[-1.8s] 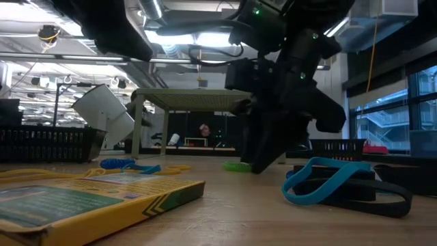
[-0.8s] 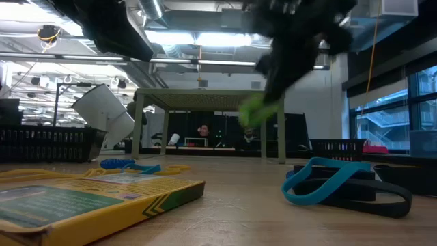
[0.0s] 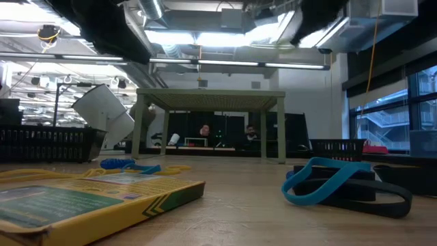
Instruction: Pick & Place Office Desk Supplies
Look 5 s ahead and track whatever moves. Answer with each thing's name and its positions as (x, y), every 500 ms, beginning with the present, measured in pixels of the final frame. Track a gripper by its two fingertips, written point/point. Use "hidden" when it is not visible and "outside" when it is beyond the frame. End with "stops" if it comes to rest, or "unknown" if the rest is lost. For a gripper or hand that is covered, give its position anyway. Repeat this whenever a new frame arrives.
green spiral hair tie: (285, 49) (321, 81) (340, 126) (337, 144) hidden hidden hidden hidden hidden hidden hidden
blue spiral hair tie: (117, 164) (117, 164) (117, 164) (117, 164) (117, 164) (117, 164) (117, 164) (117, 164) (120, 164) (165, 95) hidden
robot's left gripper: (149, 62)/(150, 59) (148, 63)/(150, 59) (148, 63)/(149, 59) (148, 63)/(149, 59) (141, 64)/(137, 57) (140, 105)/(132, 103) (122, 160)/(108, 164) (113, 168)/(99, 172) (119, 168)/(115, 169) (157, 115)/(156, 115) outside
robot's right gripper: (293, 44)/(293, 44) (324, 78)/(325, 77) (338, 122)/(339, 122) (338, 137)/(340, 137) (333, 138)/(342, 136) (331, 138)/(341, 136) (328, 137)/(338, 136) (325, 136)/(335, 135) (324, 136)/(334, 135) (324, 134)/(334, 132) (320, 135)/(327, 132)

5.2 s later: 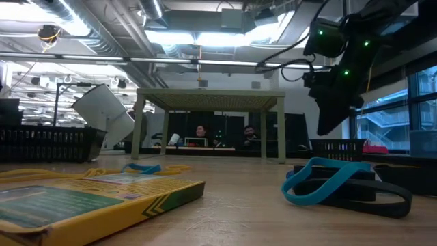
blue spiral hair tie: hidden hidden hidden hidden hidden hidden hidden hidden hidden (251, 27) (271, 49)
robot's left gripper: outside outside outside outside outside outside outside outside outside (255, 12)/outside (239, 33)/(240, 20)
robot's right gripper: (318, 135)/(324, 134) (271, 54)/(269, 64) outside outside outside outside outside outside outside (236, 12)/(236, 12) (270, 42)/(270, 42)

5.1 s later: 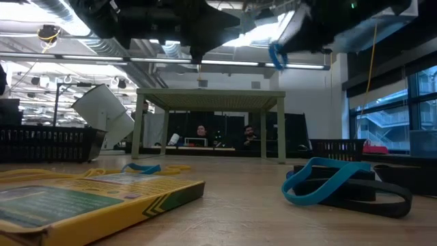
blue spiral hair tie: (278, 56) (326, 105) hidden hidden hidden hidden hidden hidden hidden hidden hidden
teal rubber band: (141, 169) (141, 169) (141, 169) (141, 169) (141, 169) (140, 168) (139, 167) (146, 160) (174, 128) hidden (183, 40)
robot's left gripper: (239, 35)/(239, 23) (239, 40)/(238, 27) (233, 40)/(228, 22) (178, 109)/(167, 95) (149, 126)/(123, 122) (158, 149)/(135, 154) (164, 169)/(145, 175) (154, 171)/(154, 171) (188, 97)/(187, 97) outside (185, 42)/(185, 42)
robot's right gripper: (277, 55)/(277, 56) (324, 103)/(324, 103) (328, 117)/(332, 116) (326, 122)/(333, 121) (319, 119)/(326, 119) (316, 118)/(323, 118) (313, 117)/(320, 117) (313, 117)/(320, 117) (312, 116)/(320, 117) (295, 105)/(303, 108) (294, 104)/(302, 107)

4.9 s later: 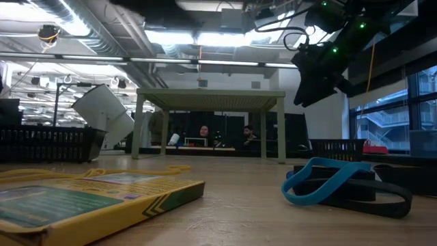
teal rubber band: (194, 27) (139, 89) (46, 84) hidden hidden hidden hidden hidden hidden hidden hidden
robot's left gripper: (200, 27)/(200, 27) (130, 83)/(130, 83) (34, 76)/(33, 76) outside outside (56, 29)/(47, 17) (117, 17)/(110, 7) (160, 83)/(157, 75) (170, 156)/(166, 153) (165, 174)/(158, 175) (153, 182)/(150, 183)
robot's right gripper: (294, 104)/(302, 107) (292, 103)/(300, 105) (292, 102)/(300, 104) (292, 102)/(300, 104) (292, 102)/(300, 104) (288, 98)/(292, 105) (308, 121)/(305, 128) (301, 129)/(297, 134) (300, 128)/(296, 133) (288, 121)/(286, 126) (277, 117)/(278, 121)

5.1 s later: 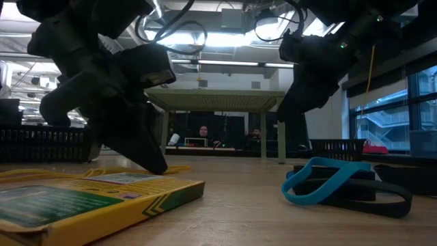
yellow rubber band: (151, 170) (154, 171) (155, 171) (160, 165) (178, 120) (188, 26) (164, 6) (122, 8) hidden hidden hidden
robot's left gripper: (153, 181)/(151, 183) (153, 186)/(147, 189) (157, 188)/(157, 188) (171, 176)/(171, 176) (195, 94)/(195, 94) outside outside outside outside outside outside

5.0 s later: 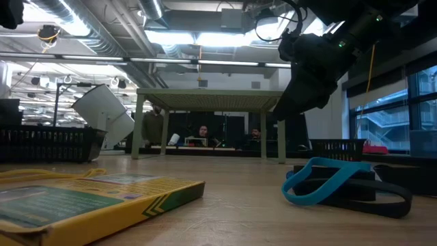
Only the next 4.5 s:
robot's left gripper: outside outside (8, 90)/outside outside outside outside outside outside outside outside

